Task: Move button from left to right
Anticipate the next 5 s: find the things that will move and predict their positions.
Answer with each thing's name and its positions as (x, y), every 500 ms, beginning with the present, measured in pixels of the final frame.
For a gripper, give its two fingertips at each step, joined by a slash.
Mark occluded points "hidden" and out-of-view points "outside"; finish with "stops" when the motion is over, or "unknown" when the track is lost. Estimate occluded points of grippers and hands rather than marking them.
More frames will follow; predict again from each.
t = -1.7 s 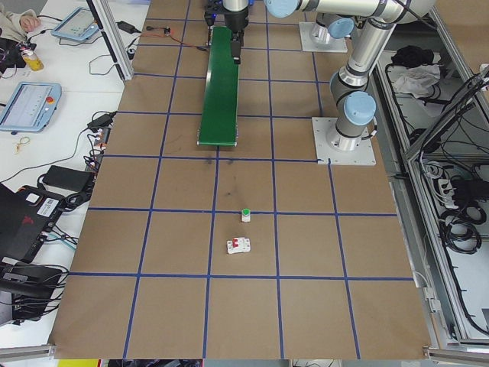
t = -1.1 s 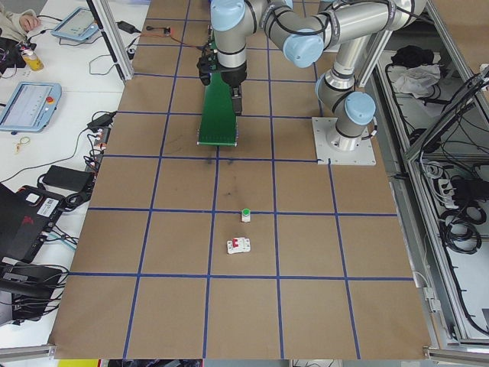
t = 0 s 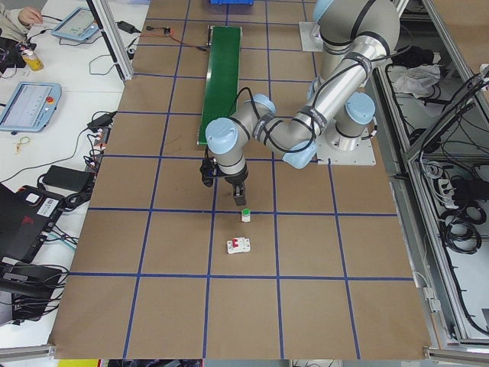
green push button with white base: (246, 216) (246, 216) (246, 216) hidden hidden hidden hidden (217, 140) (214, 134) (212, 127) (212, 127)
robot's left gripper: (243, 201)/(242, 179) (243, 214)/(241, 192) (249, 220)/(244, 198) (250, 227)/(246, 205) (250, 226)/(248, 213) (249, 220)/(249, 220) (237, 195)/(237, 195) (221, 139)/(221, 139) (217, 124)/(217, 124) (217, 132)/(217, 132) (217, 138)/(218, 124)

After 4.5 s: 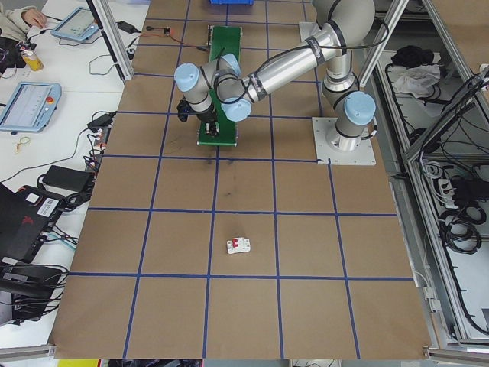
green push button with white base: (212, 127) (212, 127) (215, 122) (217, 116) (218, 106) (219, 96) (220, 88) (220, 80) (221, 72) (222, 64) (223, 57)
robot's left gripper: (217, 132)/(217, 132) (217, 139)/(218, 123) (219, 134)/(219, 116) (230, 101)/(229, 84) (237, 88)/(235, 71) (236, 89)/(234, 72) (239, 85)/(237, 69) (238, 84)/(236, 68) (239, 82)/(237, 66) (238, 85)/(236, 70) (232, 86)/(231, 72)
robot's right gripper: outside outside outside outside (229, 13)/(229, 2) (218, 22)/(218, 11) (217, 29)/(218, 18) (219, 43)/(221, 37) (215, 44)/(222, 39) (215, 35)/(223, 29) (219, 39)/(227, 33)

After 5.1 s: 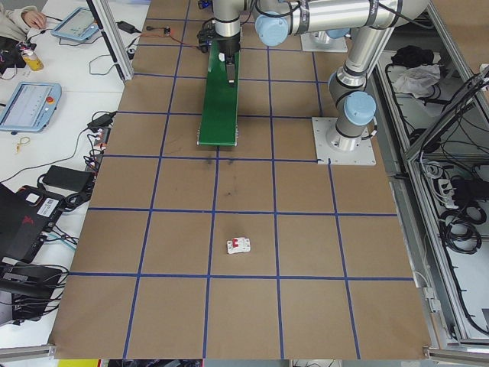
robot's right gripper: (219, 41)/(227, 35) (219, 48)/(225, 41) (224, 50)/(225, 47) (226, 40)/(226, 38) (222, 10)/(222, 8) outside outside outside outside outside outside

